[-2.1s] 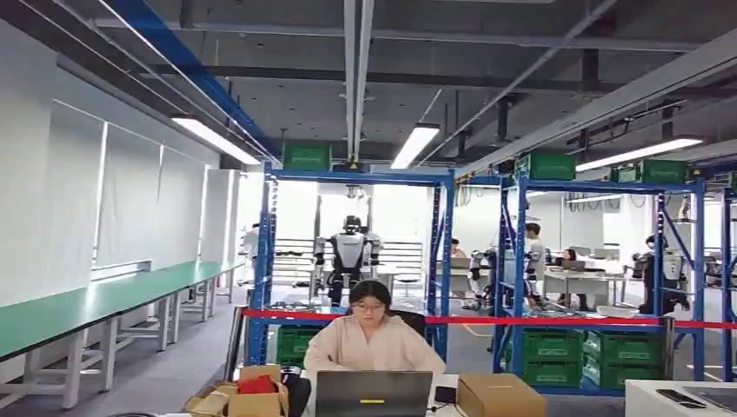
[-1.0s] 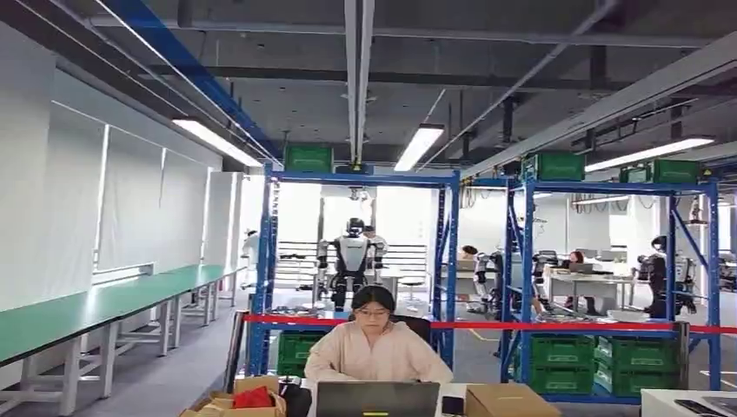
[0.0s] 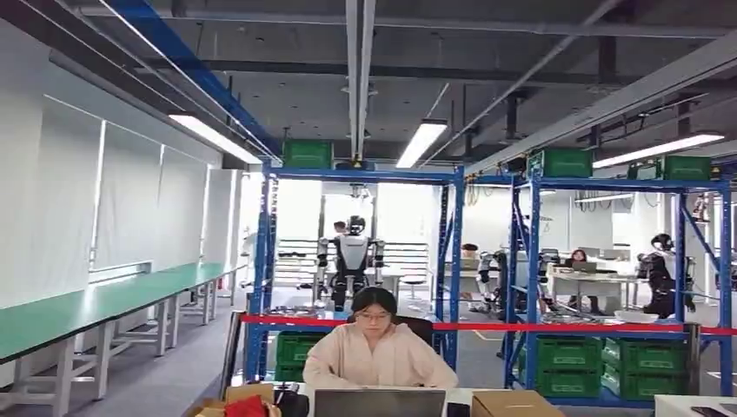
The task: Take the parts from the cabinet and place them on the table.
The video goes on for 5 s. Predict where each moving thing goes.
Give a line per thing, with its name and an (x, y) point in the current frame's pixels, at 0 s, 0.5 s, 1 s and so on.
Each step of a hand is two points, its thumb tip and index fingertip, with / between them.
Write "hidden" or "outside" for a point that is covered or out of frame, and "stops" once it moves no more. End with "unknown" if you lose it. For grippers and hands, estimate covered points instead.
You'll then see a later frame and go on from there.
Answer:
human hand on the left: outside outside outside outside outside outside (202, 285)/(199, 289) (168, 294)/(161, 298) (129, 312)/(117, 316) (105, 324)/(90, 328) outside
human hand on the right: outside outside outside outside outside outside (230, 275)/(229, 280) (218, 290)/(219, 296) (188, 306)/(191, 314) (144, 325)/(152, 334) (96, 355)/(110, 363)

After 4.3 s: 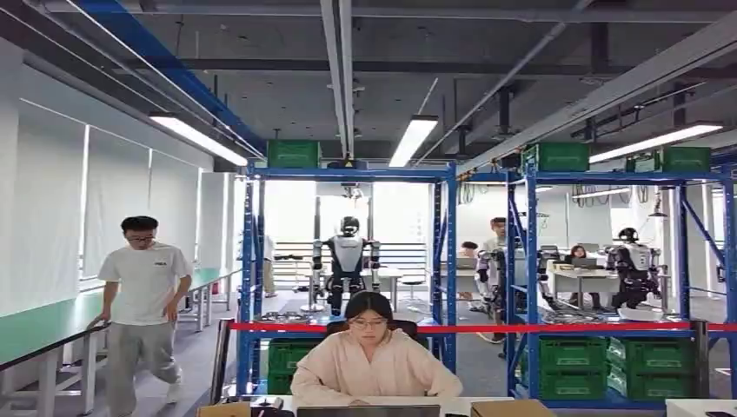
human hand on the right: (164, 313)/(169, 323) (116, 343)/(127, 351) (68, 373)/(85, 380) (53, 393)/(71, 398) (60, 407)/(77, 409) (84, 414)/(101, 415) (115, 412)/(136, 415) (132, 404)/(145, 413) (123, 362)/(126, 370) (96, 299)/(94, 301) (69, 236)/(62, 232)

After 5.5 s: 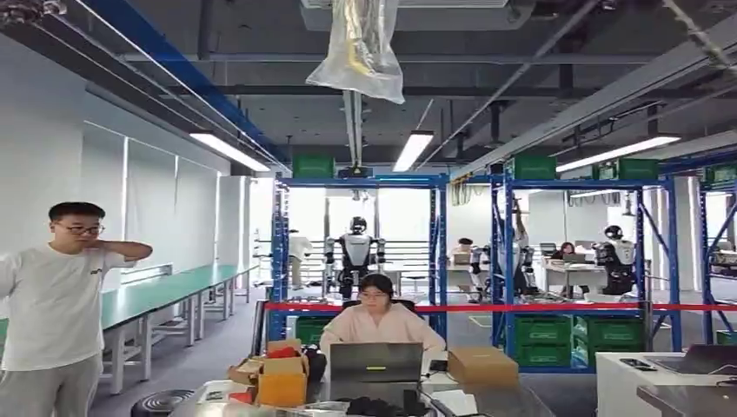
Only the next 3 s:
human hand on the left: outside (53, 370)/(47, 376) (77, 355)/(72, 360) (148, 331)/(146, 336) (189, 330)/(185, 335) (228, 310)/(225, 315) (244, 303)/(242, 307)

